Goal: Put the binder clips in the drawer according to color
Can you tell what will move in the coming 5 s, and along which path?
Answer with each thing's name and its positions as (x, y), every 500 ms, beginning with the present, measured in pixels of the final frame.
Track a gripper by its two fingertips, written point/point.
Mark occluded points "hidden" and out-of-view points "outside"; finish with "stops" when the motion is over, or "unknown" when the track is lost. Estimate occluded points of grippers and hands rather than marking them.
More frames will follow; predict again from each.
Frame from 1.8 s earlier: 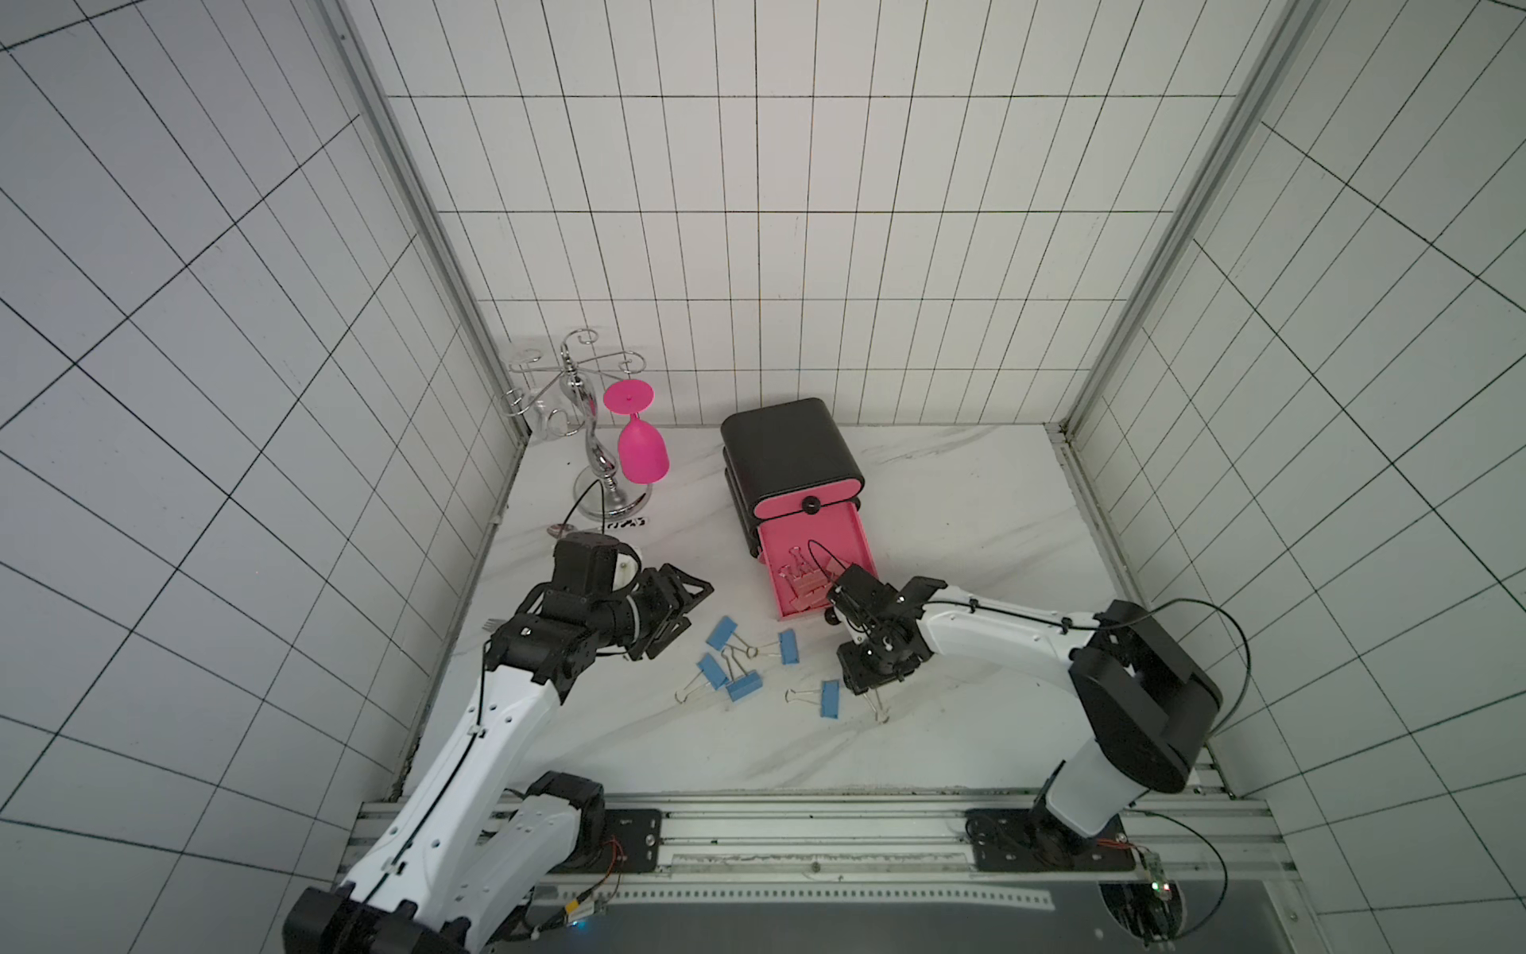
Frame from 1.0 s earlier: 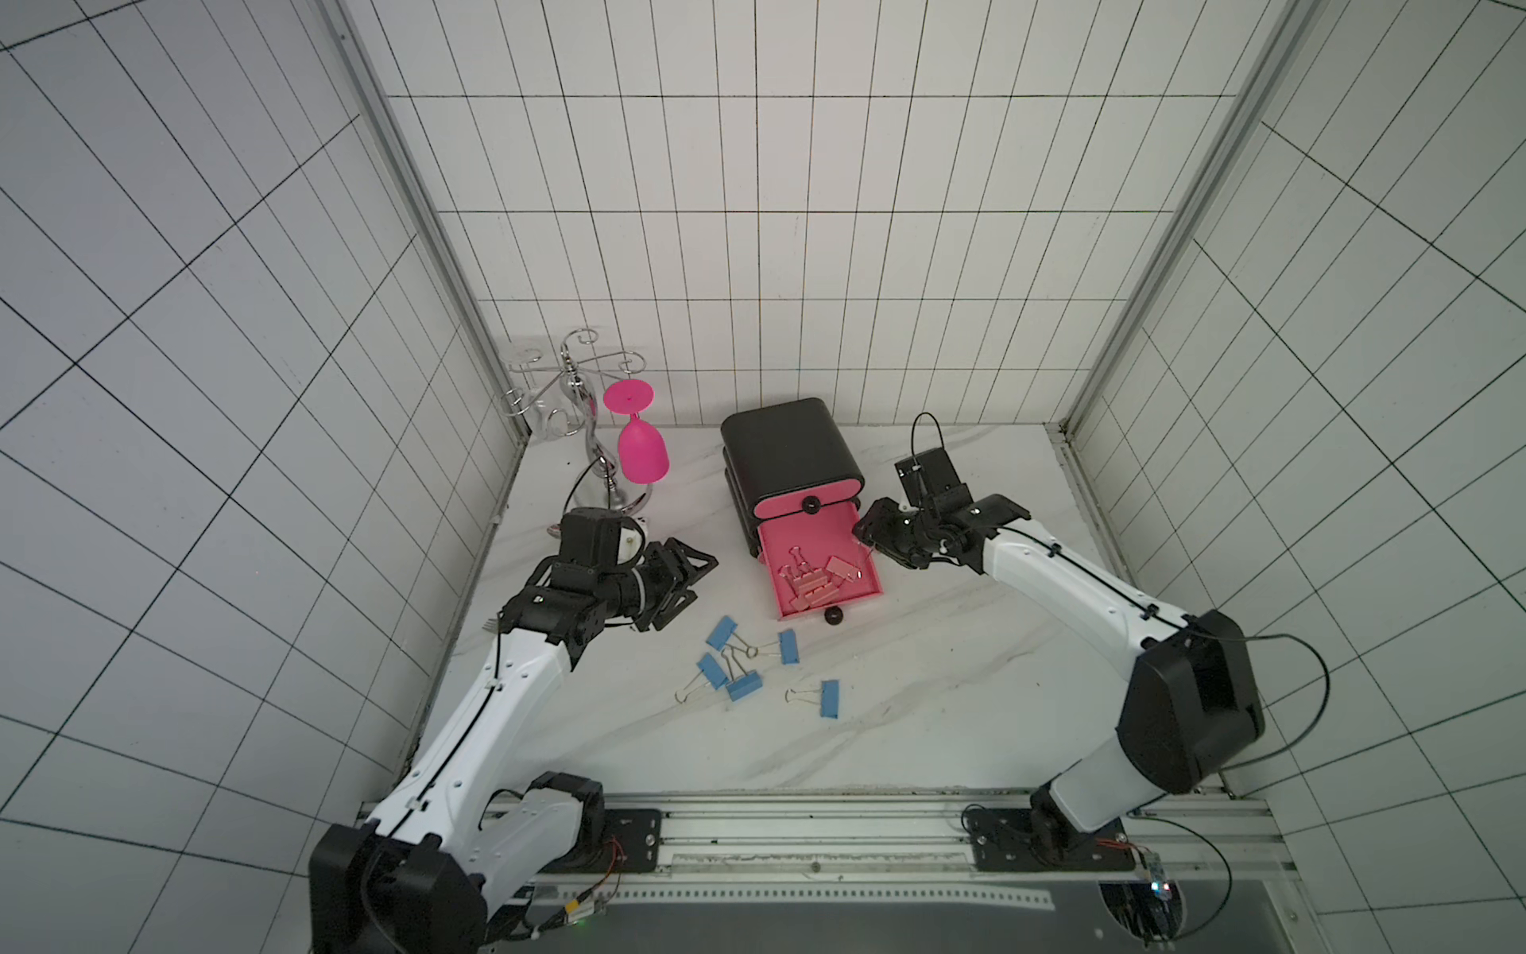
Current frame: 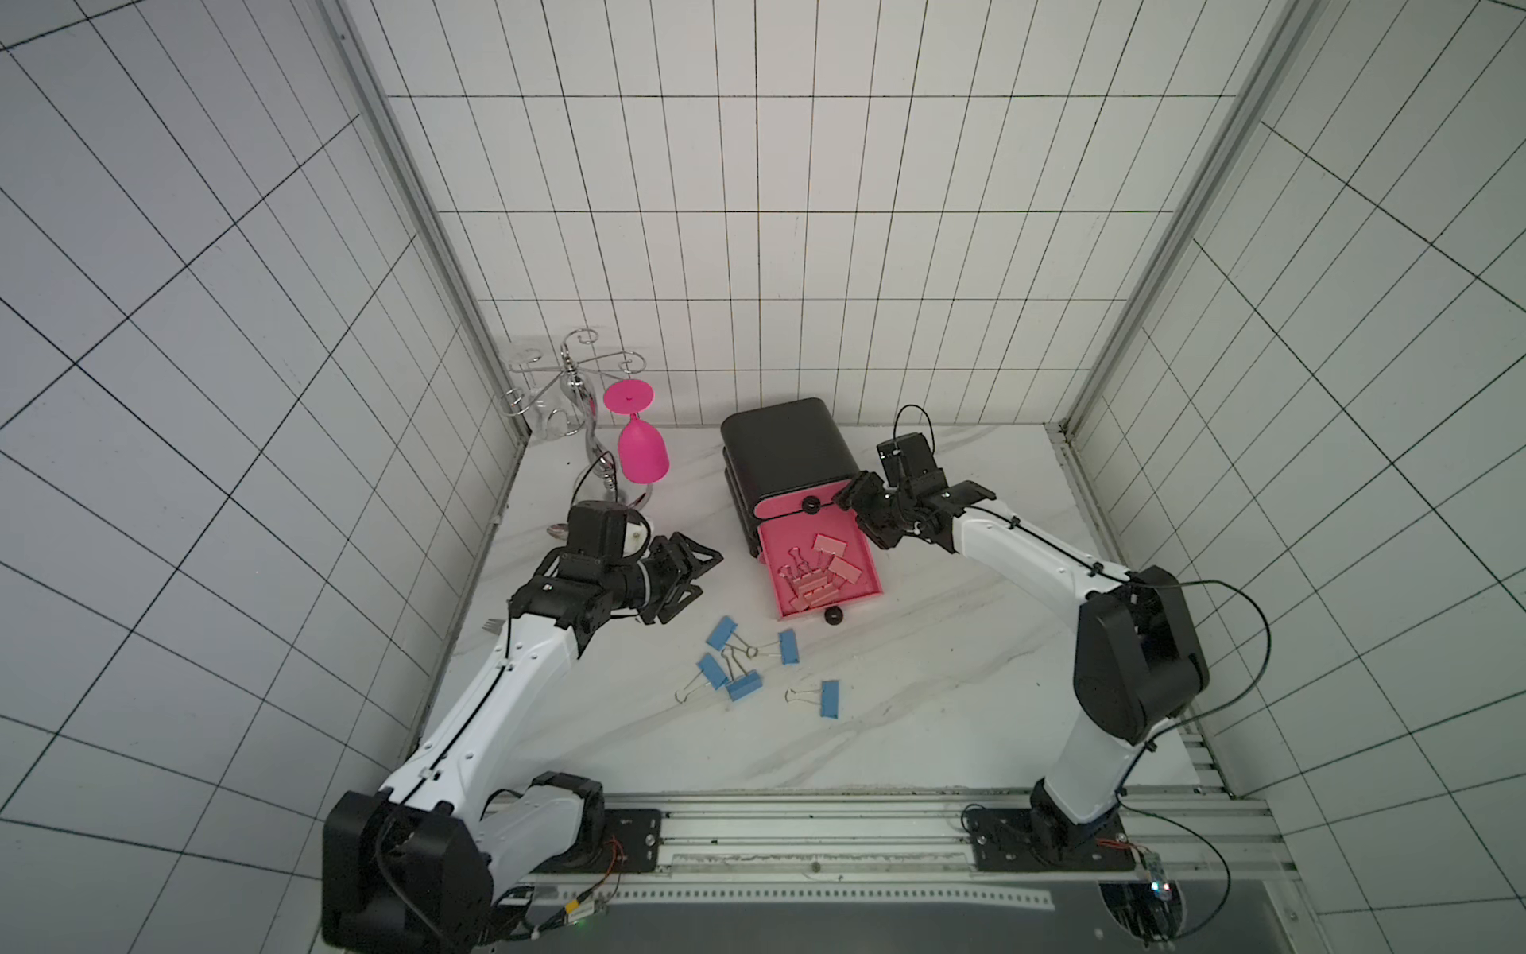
pink drawer with black knob: (818, 560) (818, 560) (818, 560) (817, 560) (816, 555) (813, 551) (811, 547) (809, 534) (804, 510) (798, 490) (796, 487)
robot's left gripper: (700, 588)/(720, 557) (701, 587)/(720, 557) (705, 635)/(723, 604) (704, 632)/(722, 601) (702, 623)/(720, 592) (701, 624)/(719, 594) (700, 624)/(718, 593) (700, 624)/(718, 593) (700, 623)/(718, 592) stops
robot's right gripper: (836, 496)/(860, 522) (870, 535)/(890, 550) (845, 628)/(861, 639) (825, 612)/(837, 621) (823, 609)/(833, 618) (824, 588)/(835, 596) (826, 586)/(838, 594) (823, 566)/(834, 574) (819, 534)/(829, 543) (816, 506)/(822, 512) (826, 526)/(831, 532)

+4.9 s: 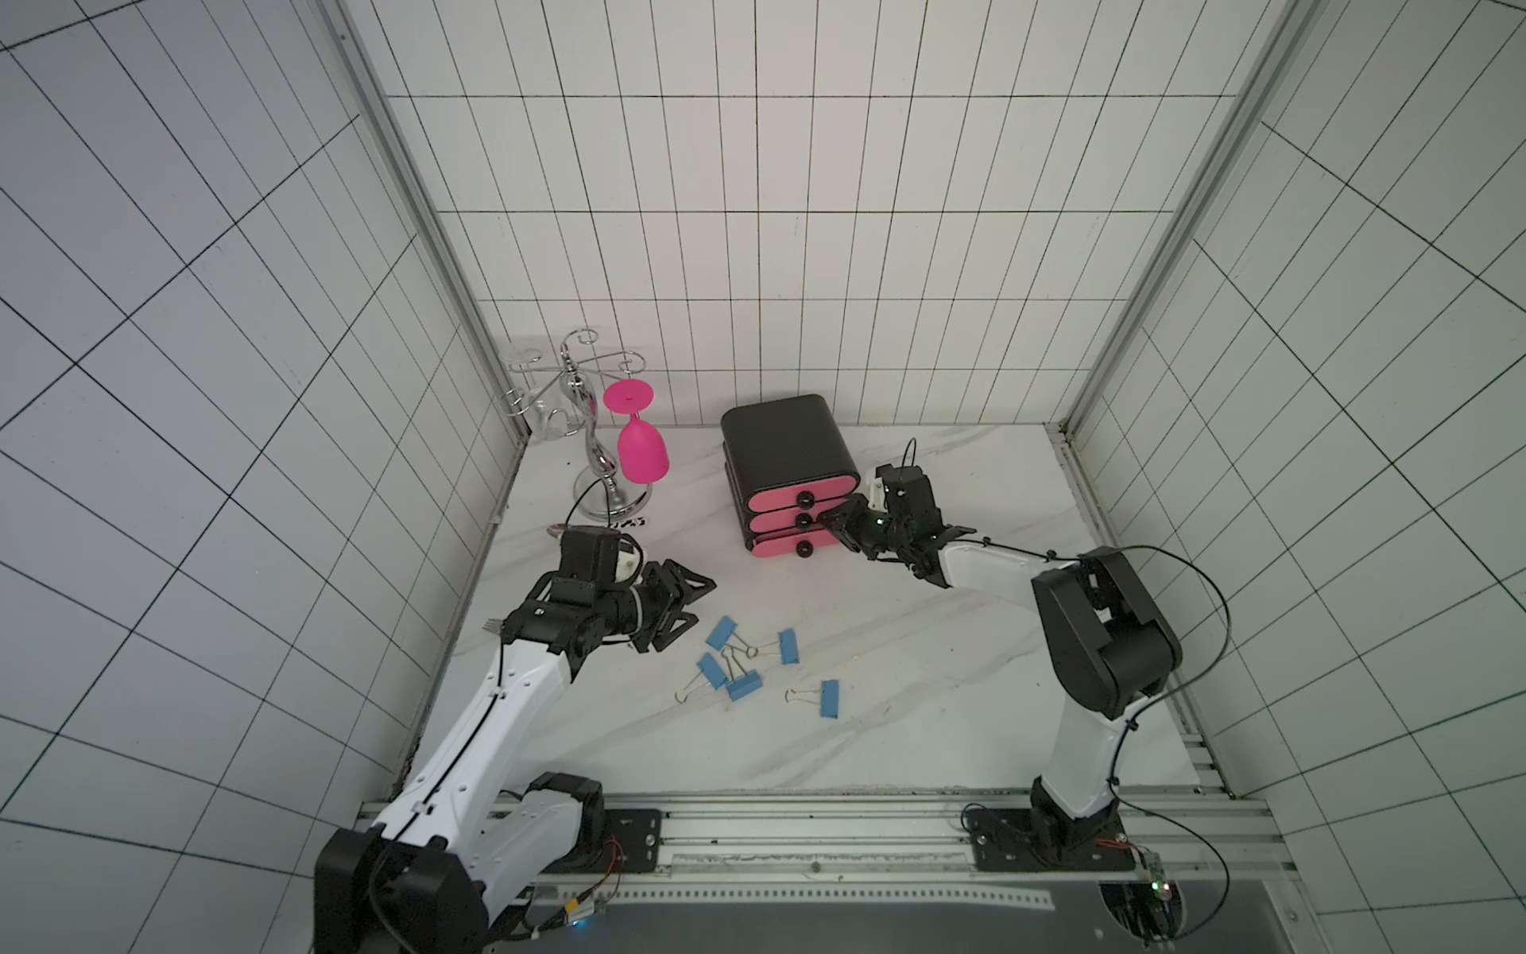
pink drawer with black knob: (796, 518) (796, 518) (796, 518) (795, 515) (793, 510) (792, 509) (790, 508) (799, 527) (806, 551) stops
robot's left gripper: (696, 615)/(713, 584) (688, 616)/(705, 585) (688, 622)/(704, 588) (687, 625)/(704, 591) (686, 630)/(703, 596) (686, 632)/(703, 598) (685, 636)/(702, 601) (683, 632)/(700, 598) (681, 630)/(697, 596) (676, 645)/(697, 612) (692, 667)/(722, 641)
robot's right gripper: (819, 515)/(824, 519) (845, 567)/(857, 578) (816, 569)/(833, 587) (800, 542)/(814, 561) (799, 535)/(810, 553) (801, 529)/(809, 545) (800, 525)/(805, 537) (807, 552)/(812, 563) (811, 581)/(819, 596) (828, 592)/(848, 612) (841, 642)/(872, 650)

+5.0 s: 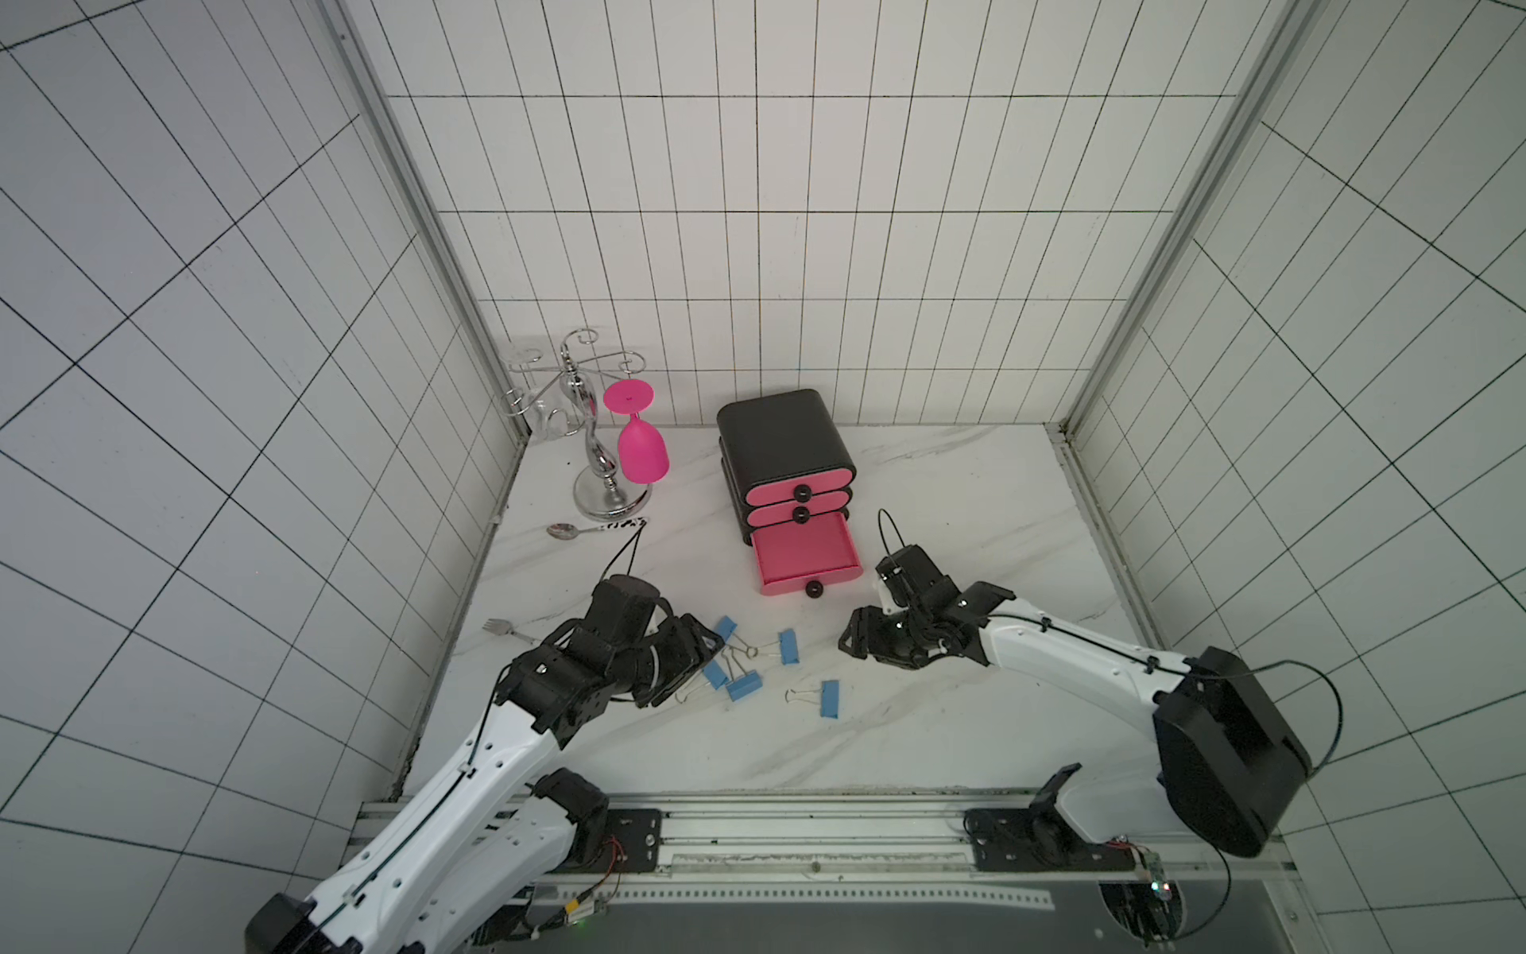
robot's left gripper: (692, 669)/(722, 642) (694, 670)/(723, 643) (692, 671)/(720, 643) (691, 670)/(718, 643) (687, 672)/(714, 644) (681, 675)/(708, 646) (681, 681)/(708, 652) (692, 668)/(720, 639) (697, 615)/(724, 586) (700, 596)/(726, 567) (693, 593)/(718, 563)
robot's right gripper: (839, 646)/(870, 653) (807, 662)/(838, 661) (803, 679)/(834, 676) (801, 710)/(833, 703) (798, 740)/(836, 719) (803, 747)/(845, 710) (808, 742)/(836, 714) (820, 742)/(846, 719) (846, 676)/(877, 666) (825, 575)/(856, 573) (824, 556)/(853, 554)

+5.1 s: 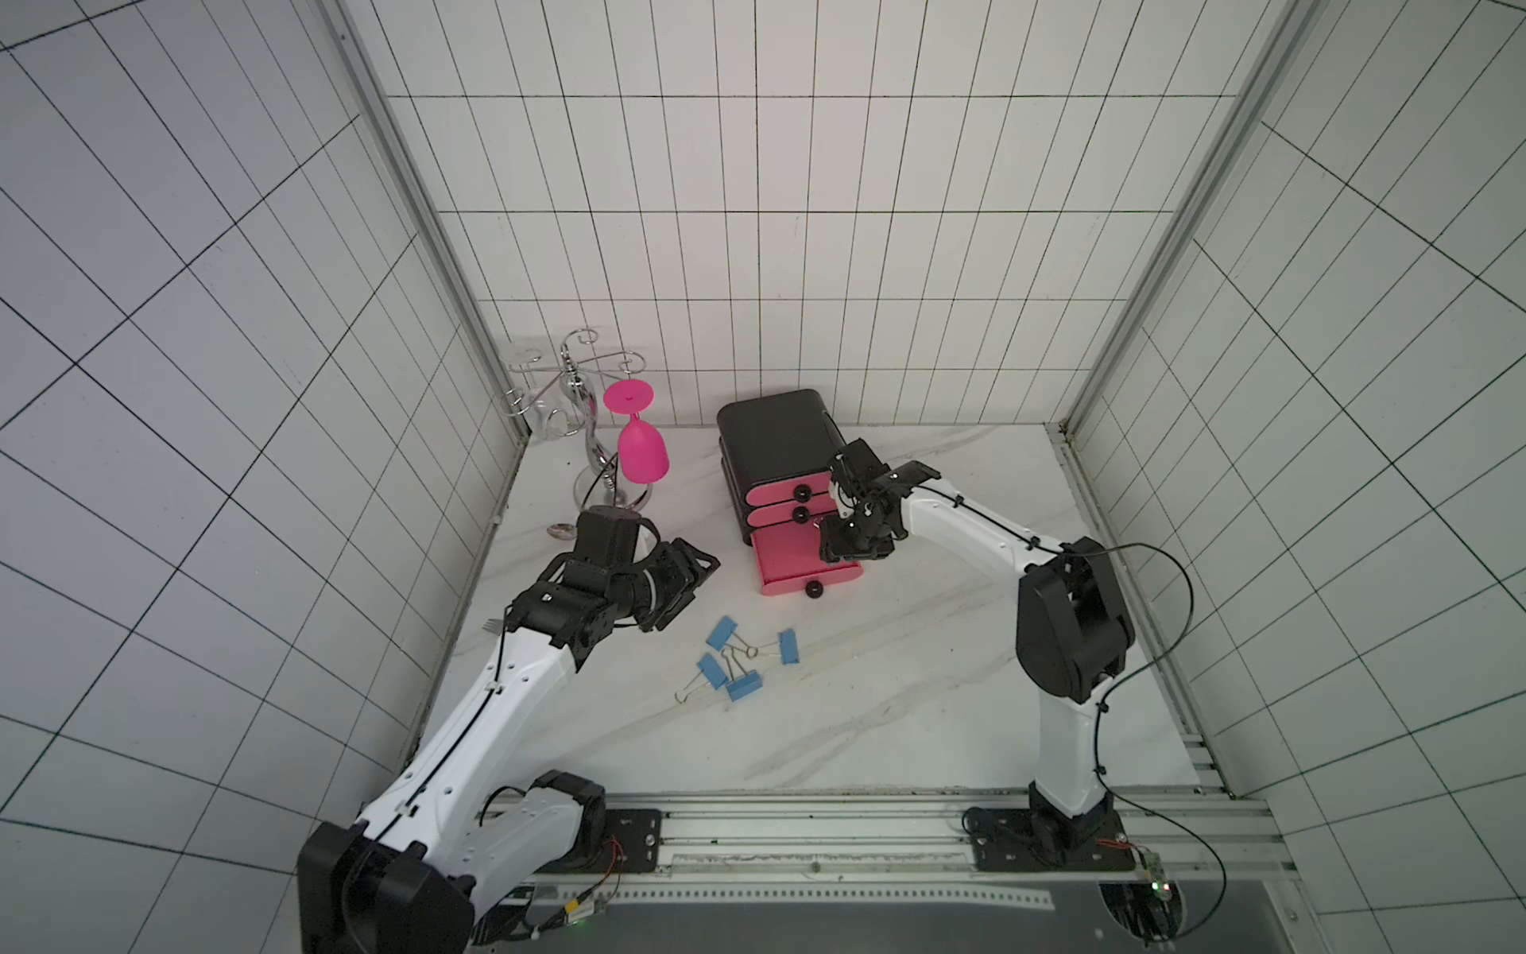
blue binder clip: (785, 646) (785, 646) (785, 646) (785, 646) (785, 646) (787, 649) (816, 672) (846, 692) (846, 692) hidden (832, 687)
robot's left gripper: (693, 592)/(717, 563) (695, 597)/(720, 568) (690, 610)/(714, 580) (682, 626)/(705, 596) (680, 637)/(704, 606) (677, 641)/(702, 610) (676, 640)/(700, 610) (690, 644)/(717, 615) stops
robot's right gripper: (823, 555)/(851, 553) (819, 552)/(858, 549) (821, 582)/(858, 576) (790, 628)/(812, 621) (786, 628)/(801, 623) (785, 636)/(794, 634) (818, 652)/(825, 650) (852, 681)/(884, 679) (834, 704)/(860, 703) (800, 710)/(825, 706) (830, 702)/(874, 691)

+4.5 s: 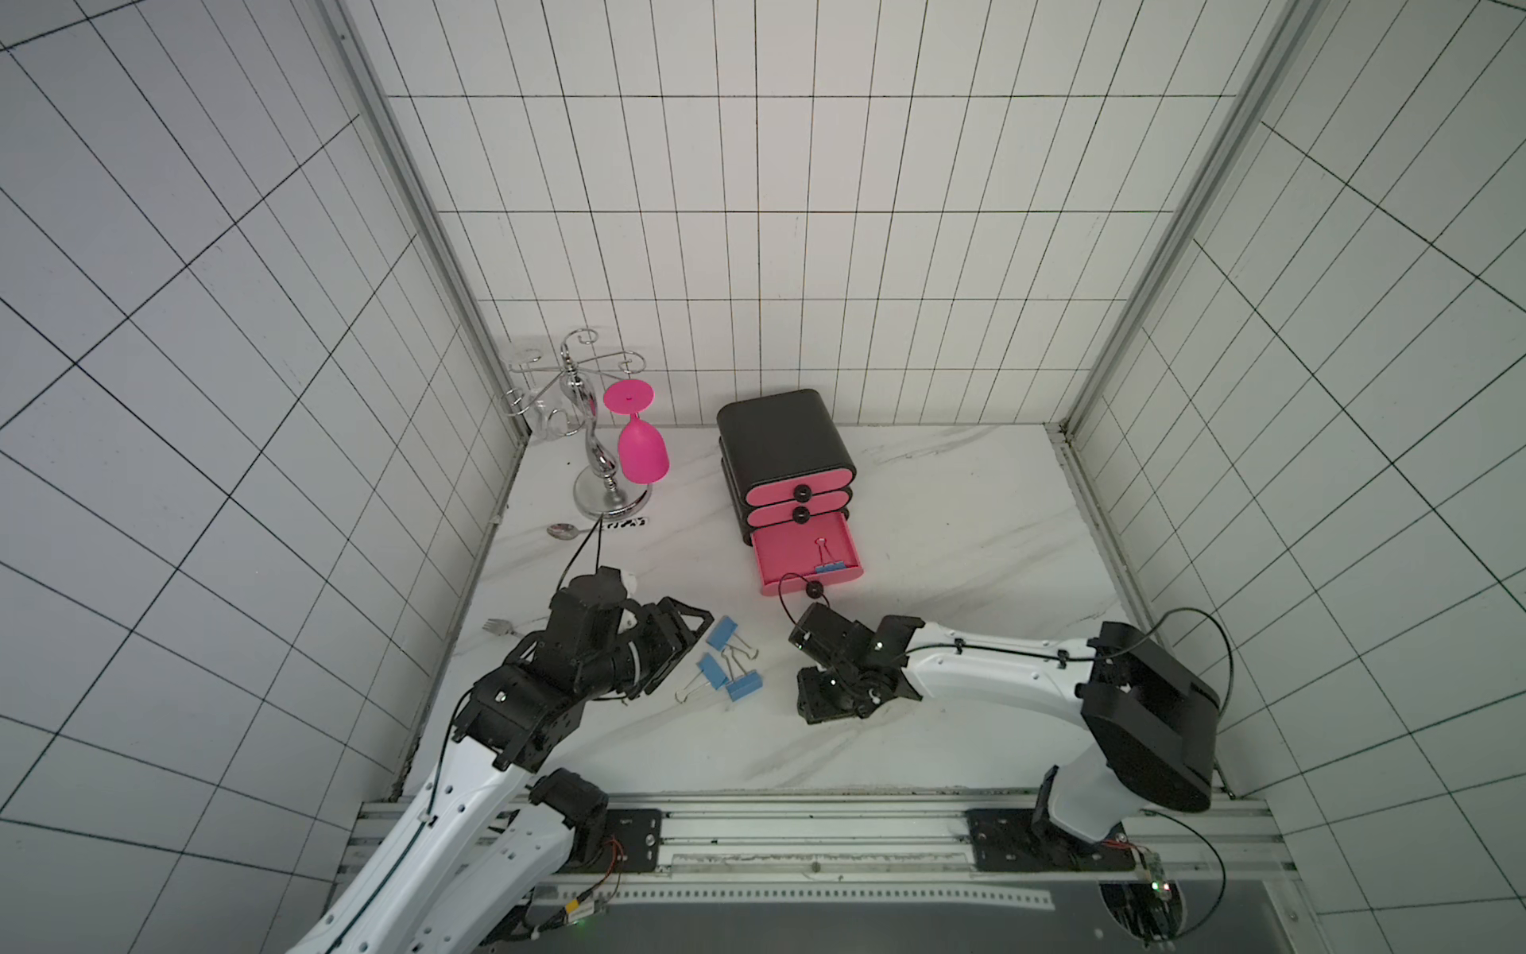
blue binder clip: hidden (832, 687) (832, 684) (835, 686) (837, 687) (837, 687) hidden hidden (799, 556) stops
robot's left gripper: (686, 646)/(711, 617) (693, 648)/(719, 620) (706, 667)/(734, 639) (703, 659)/(731, 632) (694, 657)/(722, 630) (689, 654)/(716, 625) (690, 636)/(716, 607) (692, 612)/(717, 583) (679, 611)/(703, 581) (681, 614)/(705, 585) (668, 628)/(694, 599)
robot's right gripper: (800, 710)/(826, 706) (830, 702)/(874, 691) (853, 691)/(907, 679) (832, 687)/(883, 673) (814, 692)/(858, 682) (819, 691)/(849, 685) (840, 657)/(871, 655) (791, 551)/(820, 555) (782, 542)/(808, 548) (780, 544)/(821, 553) (777, 574)/(819, 572)

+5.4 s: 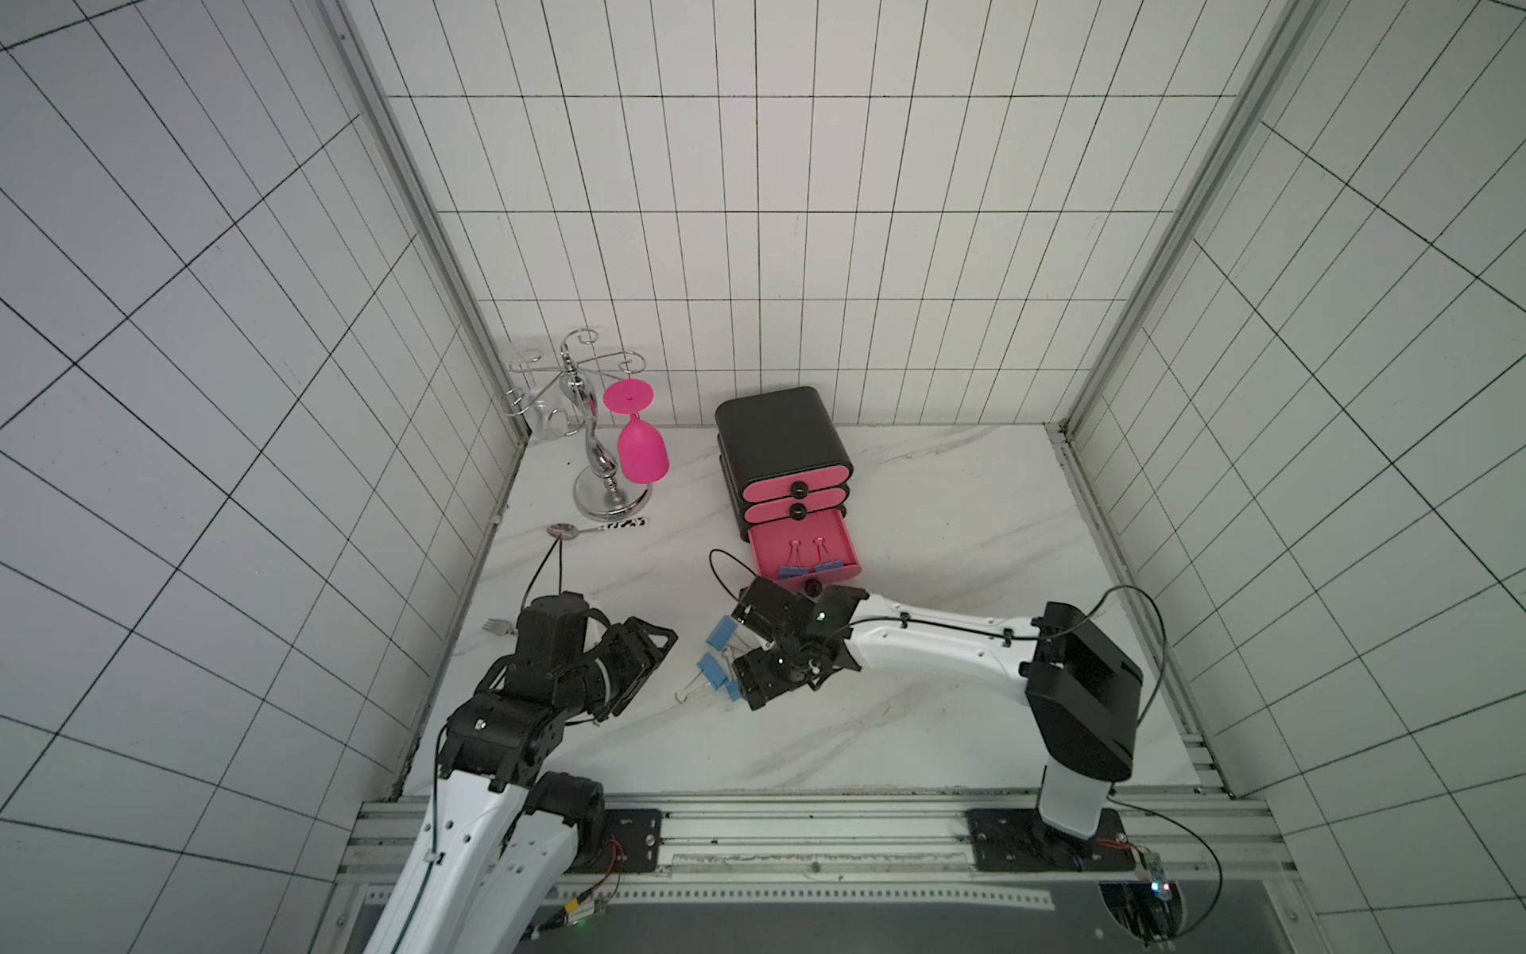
blue binder clip: (741, 680) hidden hidden hidden hidden hidden hidden hidden hidden (818, 556) (818, 556)
robot's left gripper: (650, 667)/(675, 635) (643, 685)/(668, 652) (640, 682)/(666, 650) (641, 681)/(666, 648) (649, 659)/(674, 627) (679, 642)/(706, 613) (686, 630)/(716, 603) (672, 623)/(700, 596) (669, 630)/(698, 603) (671, 642)/(705, 622) (679, 665)/(714, 649)
robot's right gripper: (743, 691)/(788, 669) (736, 704)/(781, 677) (725, 697)/(763, 673) (744, 697)/(771, 679) (806, 710)/(834, 694) (853, 623)/(884, 620) (835, 554)/(864, 558) (819, 538)/(846, 545) (806, 541)/(843, 551) (802, 550)/(840, 553) (828, 646)/(868, 641)

